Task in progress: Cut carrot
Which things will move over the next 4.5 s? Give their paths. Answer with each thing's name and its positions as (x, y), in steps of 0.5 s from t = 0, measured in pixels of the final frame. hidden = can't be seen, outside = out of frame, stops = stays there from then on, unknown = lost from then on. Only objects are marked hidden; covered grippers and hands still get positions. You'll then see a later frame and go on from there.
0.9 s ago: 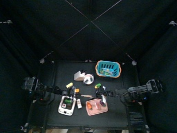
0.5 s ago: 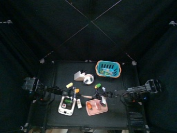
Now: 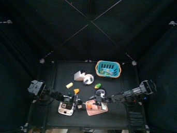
orange carrot top half: (90, 107) (90, 107) (90, 107) (90, 107) (90, 107) (90, 107) (90, 107) (90, 107) (91, 109) (91, 112)

